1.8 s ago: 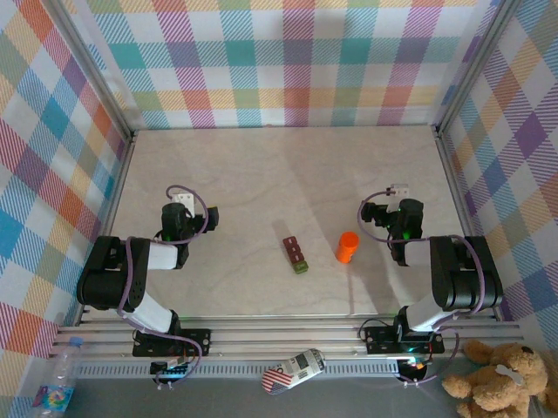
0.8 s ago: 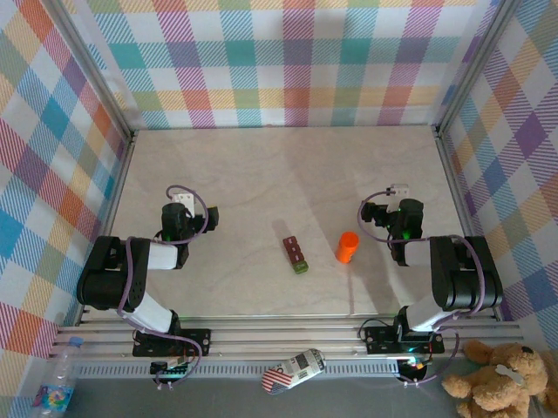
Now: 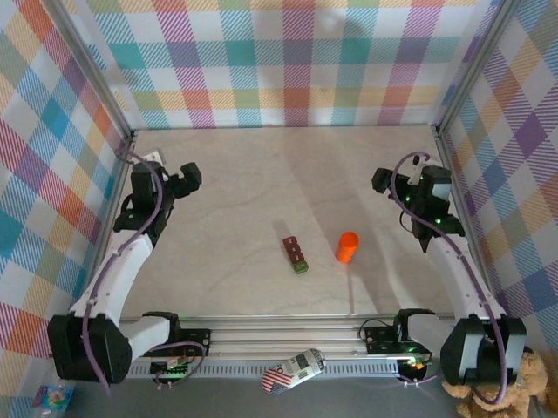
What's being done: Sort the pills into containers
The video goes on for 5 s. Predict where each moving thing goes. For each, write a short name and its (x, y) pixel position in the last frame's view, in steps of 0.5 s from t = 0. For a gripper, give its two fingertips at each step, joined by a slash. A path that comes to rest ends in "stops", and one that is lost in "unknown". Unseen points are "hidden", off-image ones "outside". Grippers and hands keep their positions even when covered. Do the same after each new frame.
red and green pill organizer: (296, 255) (296, 255) (296, 255) (296, 255) (296, 255) (296, 255) (296, 255) (291, 252) (300, 234) (295, 224) (290, 224)
robot's left gripper: (161, 181)/(190, 169) (181, 210)/(206, 194) (194, 224)/(219, 208) (198, 226)/(223, 210) (202, 224)/(226, 208) (202, 224)/(226, 208) (201, 223)/(224, 206) (198, 226)/(219, 205) (215, 221)/(234, 201) (251, 214)/(268, 194) (266, 215)/(281, 194)
robot's right gripper: (379, 172)/(408, 181) (310, 221)/(333, 217) (288, 256)/(309, 248) (287, 262)/(305, 253) (289, 263)/(306, 254) (290, 268)/(307, 260) (293, 267)/(306, 260) (290, 264)/(301, 259) (291, 247)/(302, 242) (291, 237)/(301, 233) (286, 236)/(296, 233)

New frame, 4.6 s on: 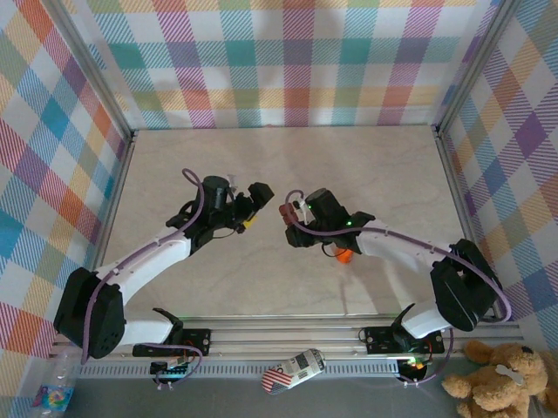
red and green pill organizer: (293, 223) (289, 225) (289, 225) (288, 225) (288, 225) (289, 225) (290, 229) (288, 235) (284, 242) stops
robot's left gripper: (257, 215)/(273, 195) (268, 212)/(282, 192) (272, 212)/(285, 191) (275, 214)/(288, 192) (277, 216)/(291, 195) (278, 214)/(292, 192) (283, 207)/(297, 185) (253, 210)/(269, 190) (218, 239)/(238, 218) stops
robot's right gripper: (289, 235)/(299, 231) (286, 237)/(296, 233) (285, 237)/(295, 233) (284, 238)/(294, 234) (283, 238)/(294, 234) (283, 238)/(293, 234) (284, 241)/(294, 237) (285, 246)/(296, 242) (278, 258)/(290, 251) (278, 260)/(295, 249) (295, 253)/(313, 243)

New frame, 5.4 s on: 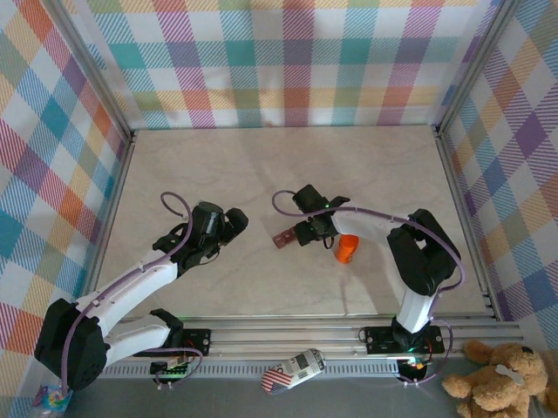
robot's left gripper: (218, 238)/(240, 219) (221, 232)/(248, 221) (231, 237)/(260, 235) (235, 238)/(265, 237) (240, 237)/(269, 239) (246, 238)/(274, 244) (256, 239)/(284, 249) (256, 237)/(284, 246) (253, 232)/(280, 241) (242, 225)/(270, 231) (240, 226)/(269, 231)
robot's right gripper: (304, 236)/(323, 228) (297, 224)/(317, 218) (300, 224)/(319, 221) (298, 226)/(317, 223) (295, 223)/(314, 220) (294, 231)/(313, 229) stops

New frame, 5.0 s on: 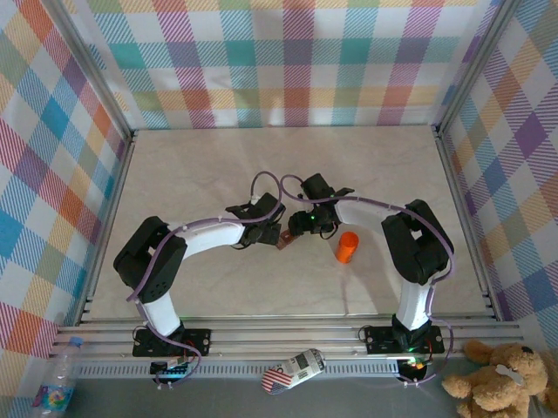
red and green pill organizer: (292, 234) (290, 235) (288, 235) (285, 233) (283, 226) stops
orange pill bottle: (347, 247) (347, 247) (347, 247) (347, 247) (347, 247) (347, 247) (347, 247) (347, 247) (347, 247) (345, 247) (328, 220)
robot's left gripper: (241, 225)/(269, 231) (234, 203)/(266, 204) (210, 223)/(242, 217) (201, 227)/(232, 218) (200, 227)/(231, 218) (202, 229)/(233, 219) (206, 231)/(237, 222) (217, 233)/(246, 226) (218, 232)/(248, 224) (220, 234)/(249, 224) (225, 224)/(255, 221)
robot's right gripper: (294, 231)/(312, 228) (292, 217)/(312, 214) (284, 250)/(303, 247) (276, 247)/(294, 245) (267, 240)/(285, 239) (261, 236)/(279, 235) (270, 224)/(290, 221) (330, 227)/(355, 227) (337, 244)/(360, 242) (338, 242)/(353, 241) (325, 223)/(340, 222)

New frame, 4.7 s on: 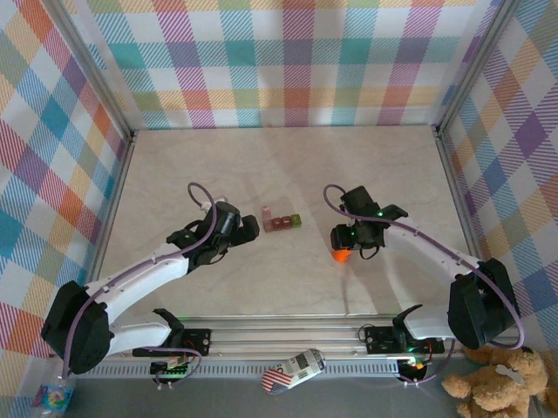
orange pill bottle: (343, 246) (318, 204) (305, 175) (297, 184) (294, 187) (293, 188) (291, 189) (292, 191) (289, 192) (289, 190) (289, 187)
robot's left gripper: (221, 233)/(250, 224) (230, 211)/(261, 213) (261, 187)/(285, 202) (279, 182)/(297, 199) (283, 182)/(299, 199) (286, 184)/(299, 198) (284, 185)/(298, 200) (285, 190)/(297, 202) (283, 192)/(294, 203) (275, 189)/(288, 199) (279, 190)/(291, 200)
robot's right gripper: (336, 242)/(352, 241) (315, 199)/(329, 198) (302, 169)/(315, 168) (296, 177)/(307, 177) (292, 180)/(302, 180) (288, 183)/(298, 183) (288, 184)/(299, 184) (288, 185)/(299, 185) (286, 184)/(296, 185) (305, 172)/(320, 177) (306, 166)/(320, 175)

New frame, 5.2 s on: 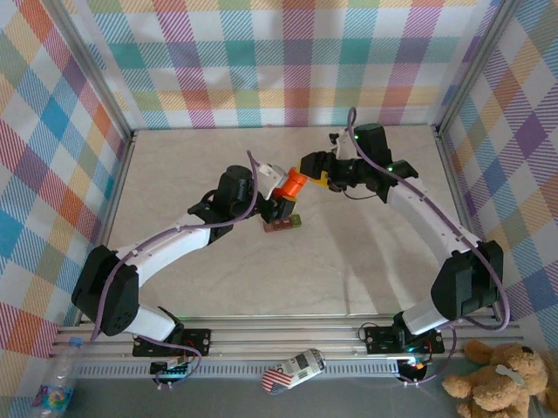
robot's right gripper: (297, 169)/(311, 178) (293, 175)/(301, 181) (295, 179)/(300, 179) (306, 162)/(317, 170) (288, 165)/(300, 175) (289, 168)/(295, 172) (296, 164)/(304, 167) (302, 159)/(314, 170) (289, 167)/(299, 176) (287, 169)/(295, 174) (295, 167)/(302, 169)

